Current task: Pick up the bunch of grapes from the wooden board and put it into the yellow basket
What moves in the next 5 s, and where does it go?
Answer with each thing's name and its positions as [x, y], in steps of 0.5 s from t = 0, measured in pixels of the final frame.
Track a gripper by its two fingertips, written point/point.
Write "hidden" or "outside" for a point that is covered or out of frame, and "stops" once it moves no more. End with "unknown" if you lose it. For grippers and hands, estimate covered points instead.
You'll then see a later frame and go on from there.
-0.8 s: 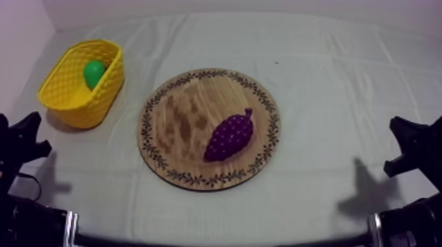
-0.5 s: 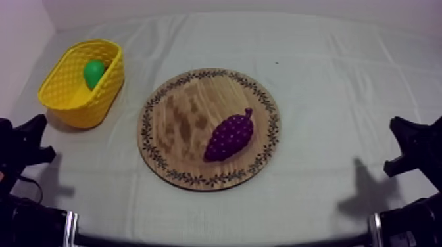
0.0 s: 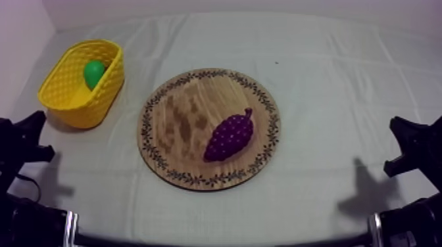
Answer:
purple bunch of grapes: [229, 137] [229, 137] [229, 137] [229, 137] [229, 137] [229, 137] [229, 137] [229, 137] [229, 137] [229, 137] [198, 119]
robot's left gripper: [46, 117]/[46, 117] [33, 79]/[33, 79] [37, 17]/[37, 17] outside [84, 6]/[84, 6] [145, 59]/[145, 59] [180, 86]/[194, 99] [188, 109]/[221, 147] [210, 115]/[244, 149] [218, 123]/[243, 149] [199, 109]/[223, 131]

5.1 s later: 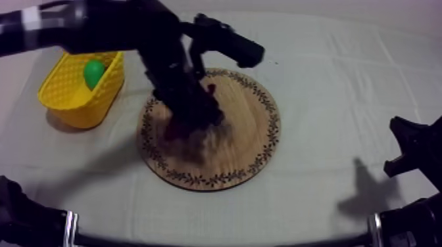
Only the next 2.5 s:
purple bunch of grapes: [191, 115] [137, 94] [83, 74] [77, 81] [82, 95] [82, 95]
robot's left gripper: [185, 106]/[210, 127] [101, 59]/[127, 70] [65, 63]/[92, 65] [52, 57]/[86, 55] [34, 45]/[35, 44] [40, 110]/[40, 110]

